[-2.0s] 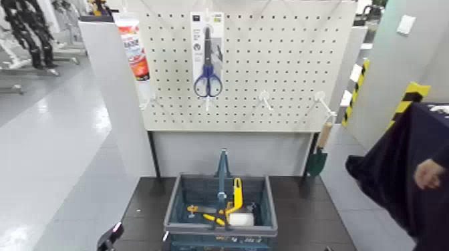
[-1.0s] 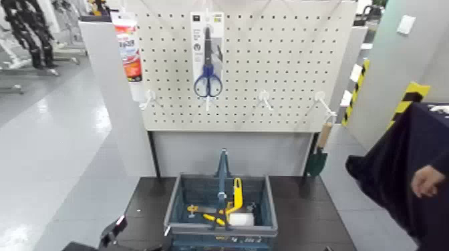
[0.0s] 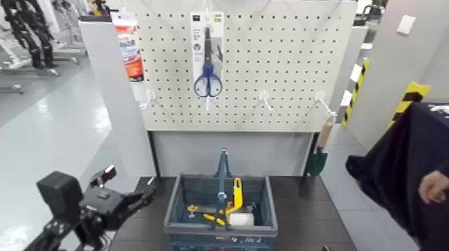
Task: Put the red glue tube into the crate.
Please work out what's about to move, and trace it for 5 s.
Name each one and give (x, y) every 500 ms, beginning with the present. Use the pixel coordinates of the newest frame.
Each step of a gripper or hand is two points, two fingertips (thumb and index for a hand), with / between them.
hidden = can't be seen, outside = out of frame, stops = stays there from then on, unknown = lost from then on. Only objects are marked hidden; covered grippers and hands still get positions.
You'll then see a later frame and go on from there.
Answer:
red and white glue tube: (130, 55) (130, 55) (130, 55) (130, 55) (131, 55) (133, 55) (136, 54) (137, 52) (139, 38) (147, 23) (166, 45)
left gripper: (113, 168)/(154, 179) (114, 143)/(152, 156) (115, 119)/(150, 132) (117, 95)/(148, 110) (121, 74)/(150, 91) (125, 60)/(151, 75) (126, 56)/(151, 63) (130, 53)/(148, 57) (132, 39)/(149, 42) (138, 22)/(157, 26) (157, 45)/(176, 49)
right gripper: (276, 250)/(325, 246) (275, 250)/(323, 245) (274, 250)/(320, 244) (273, 250)/(318, 242) (272, 250)/(315, 241) stops

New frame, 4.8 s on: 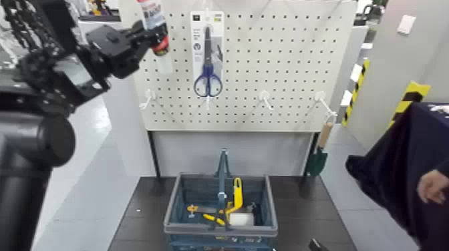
red and white glue tube: (156, 27) (180, 72) (187, 141) (186, 160) (184, 179) (184, 194) (182, 209) (177, 221) (177, 220) (186, 218) (196, 217)
blue-grey crate with handle: (221, 212) (221, 212) (221, 212) (221, 213) (221, 214) (221, 214) (221, 214) (221, 214) (221, 214) (230, 213) (239, 211)
left gripper: (146, 24)/(166, 29) (174, 76)/(191, 81) (180, 142)/(196, 144) (179, 160)/(193, 162) (177, 178)/(191, 179) (177, 182)/(192, 186) (174, 179)/(193, 188) (167, 179)/(194, 191) (154, 174)/(186, 187) (143, 191)/(180, 203) (133, 208)/(175, 219)
human hand: (426, 203)/(419, 196) (426, 203)/(419, 196) (423, 201)/(417, 194) (423, 202)/(417, 195) (423, 202)/(417, 195) (422, 203)/(415, 196) (417, 209)/(411, 202) (405, 224)/(396, 214) (253, 149)/(243, 167) (252, 157)/(242, 170) (252, 164)/(241, 173)

